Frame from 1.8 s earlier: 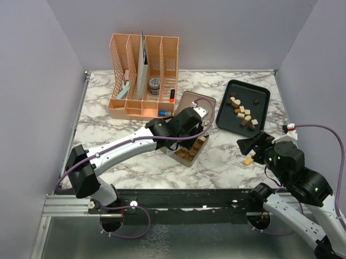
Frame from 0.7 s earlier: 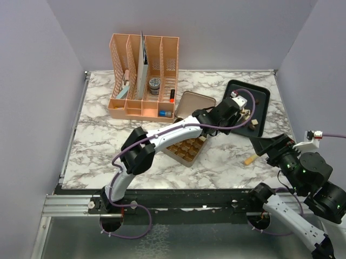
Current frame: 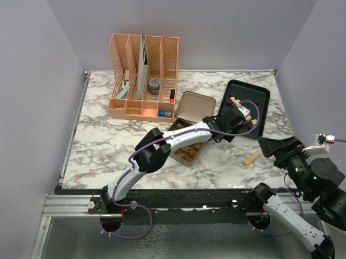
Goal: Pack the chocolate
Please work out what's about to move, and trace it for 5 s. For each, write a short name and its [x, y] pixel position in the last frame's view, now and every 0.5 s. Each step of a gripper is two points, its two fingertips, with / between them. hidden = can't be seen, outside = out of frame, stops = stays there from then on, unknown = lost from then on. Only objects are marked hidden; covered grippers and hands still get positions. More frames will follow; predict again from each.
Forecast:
metal tongs: [230, 131] [230, 130] [226, 129] [213, 130] [195, 137] [183, 143] [179, 147] [179, 148] [183, 145] [198, 136] [217, 131]
robot's left gripper: [225, 130]/[231, 135] [225, 131]/[229, 135] [223, 128]/[227, 131] [211, 130]/[216, 133] [194, 137]/[199, 140] [181, 142]/[186, 145] [177, 148]/[182, 152] [177, 150]/[183, 154] [180, 148]/[186, 152] [199, 134]/[205, 138] [219, 127]/[225, 131]
robot's right gripper: [260, 137]/[271, 145] [259, 137]/[271, 145] [257, 138]/[269, 146] [253, 139]/[265, 147] [247, 138]/[261, 146] [242, 138]/[256, 146] [241, 139]/[255, 146] [240, 139]/[254, 146] [240, 139]/[254, 146] [244, 137]/[257, 144] [250, 137]/[262, 143]

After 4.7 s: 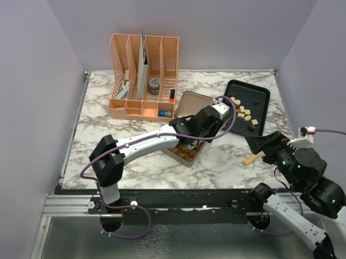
metal tongs: [208, 131] [223, 132] [232, 134] [235, 135] [235, 135] [231, 134] [219, 130] [201, 130] [185, 136] [176, 141] [175, 146]
robot's left gripper: [208, 130]/[214, 134] [221, 129]/[228, 134] [230, 131]/[236, 137] [231, 134]/[237, 140] [232, 134]/[237, 139] [227, 134]/[232, 138] [221, 126]/[227, 130] [202, 126]/[208, 130] [183, 131]/[190, 135] [175, 136]/[182, 140] [174, 144]/[180, 147]
robot's right gripper: [248, 136]/[260, 143] [251, 137]/[263, 144] [253, 137]/[264, 144] [253, 137]/[265, 144] [254, 137]/[265, 144] [253, 137]/[265, 144] [250, 139]/[262, 146] [245, 140]/[258, 147] [242, 141]/[256, 148] stops

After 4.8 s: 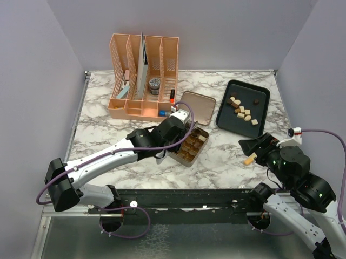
metal tongs: [175, 143] [176, 150] [176, 149] [178, 145] [183, 139] [204, 129] [222, 121] [223, 121] [224, 122] [226, 122] [228, 122]
robot's left gripper: [174, 141]/[181, 144] [174, 148]/[180, 152] [173, 148]/[181, 152] [173, 145]/[181, 149] [180, 135]/[188, 140] [203, 121]/[210, 127] [219, 118]/[224, 123] [219, 122]/[224, 127] [219, 122]/[224, 126] [222, 122]/[227, 127] [224, 121]/[229, 126]
robot's right gripper: [241, 140]/[254, 148] [240, 140]/[254, 148] [240, 140]/[254, 148] [240, 140]/[253, 148] [250, 134]/[263, 140] [247, 138]/[259, 145] [252, 141]/[263, 149] [255, 143]/[265, 151] [257, 142]/[267, 150] stops

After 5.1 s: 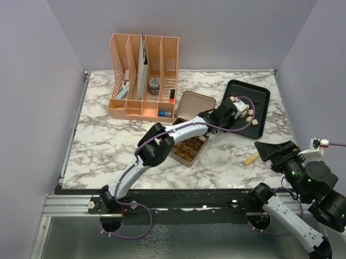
metal tongs: [228, 121] [222, 122] [218, 122] [218, 120] [220, 119] [223, 122] [224, 123] [222, 120] [201, 119] [181, 122] [175, 125]
robot's left gripper: [224, 122]/[229, 126] [220, 124]/[224, 128] [215, 122]/[219, 125] [208, 122]/[212, 124] [216, 122]/[221, 126] [217, 124]/[223, 130] [217, 125]/[223, 130] [217, 122]/[222, 127] [201, 117]/[207, 121] [176, 121]/[183, 124] [169, 127]/[175, 130]
robot's right gripper: [257, 142]/[267, 150] [256, 142]/[267, 150] [255, 143]/[266, 151] [254, 143]/[265, 151] [258, 144]/[269, 152] [259, 144]/[270, 152] [259, 144]/[270, 152] [257, 145]/[268, 153] [251, 146]/[263, 154] [227, 147]/[243, 155] [219, 140]/[235, 147]

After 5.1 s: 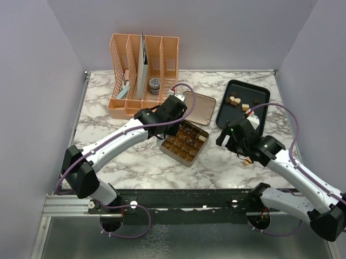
metal tongs: [174, 126] [169, 130] [168, 139] [167, 143] [171, 141] [172, 139] [176, 128] [193, 112] [212, 115] [224, 119] [227, 121]
robot's left gripper: [168, 127]/[175, 130] [167, 129]/[175, 131] [165, 139]/[172, 141] [163, 143]/[170, 145] [167, 143]/[174, 145] [168, 139]/[177, 142] [170, 130]/[179, 132] [191, 111]/[198, 114] [211, 113]/[218, 117] [225, 121]/[230, 126] [224, 123]/[229, 128]
robot's right gripper: [219, 140]/[235, 147] [217, 142]/[233, 148] [219, 145]/[235, 152] [219, 142]/[236, 149] [220, 137]/[238, 144] [222, 136]/[240, 143] [223, 136]/[241, 142] [224, 130]/[241, 137] [236, 121]/[251, 130] [244, 118]/[258, 128] [246, 117]/[258, 128]

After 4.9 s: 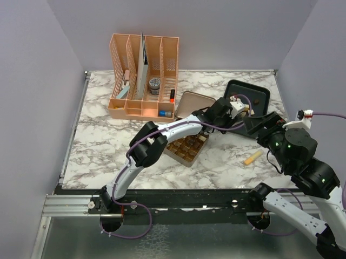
metal tongs: [227, 120] [229, 121] [230, 123] [225, 120] [225, 123] [227, 126] [230, 127] [233, 127] [234, 127] [231, 127] [221, 120]
robot's left gripper: [224, 122]/[229, 128] [226, 122]/[231, 128] [227, 124]/[231, 129] [224, 118]/[228, 122] [221, 123]/[225, 127] [221, 125]/[227, 130] [227, 124]/[232, 130] [229, 123]/[235, 129] [231, 124]/[235, 129] [227, 125]/[231, 130] [220, 117]/[226, 121]
robot's right gripper: [245, 117]/[258, 127] [246, 117]/[259, 128] [249, 118]/[261, 129] [246, 126]/[257, 136] [249, 127]/[258, 136] [251, 124]/[260, 134] [252, 123]/[261, 133] [253, 123]/[263, 133] [254, 122]/[264, 133] [255, 122]/[264, 133] [247, 127]/[257, 136]

